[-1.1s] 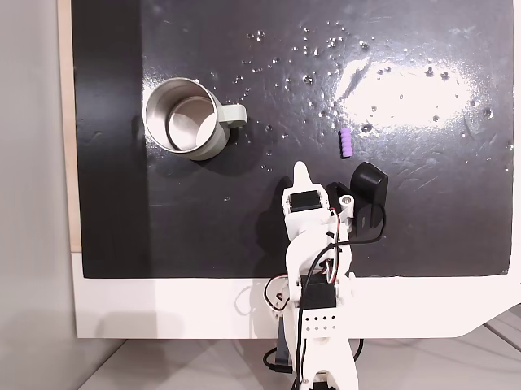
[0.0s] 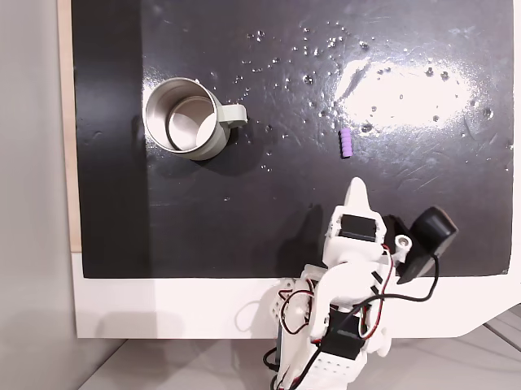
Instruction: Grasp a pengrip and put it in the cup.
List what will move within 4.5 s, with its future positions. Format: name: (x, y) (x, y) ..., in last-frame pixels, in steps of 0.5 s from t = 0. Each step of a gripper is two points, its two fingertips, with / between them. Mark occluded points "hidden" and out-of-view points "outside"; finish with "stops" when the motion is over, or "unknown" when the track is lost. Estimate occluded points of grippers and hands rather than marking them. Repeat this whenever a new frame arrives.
gripper: (360, 187)/(360, 187) (401, 188)/(401, 187) (348, 185)/(372, 167) (339, 166)/(376, 143) (338, 156)/(372, 135) (339, 149)/(354, 140) (338, 151)/(338, 150) (314, 138)/(314, 138) (214, 188)/(214, 187) (163, 139)/(162, 139)

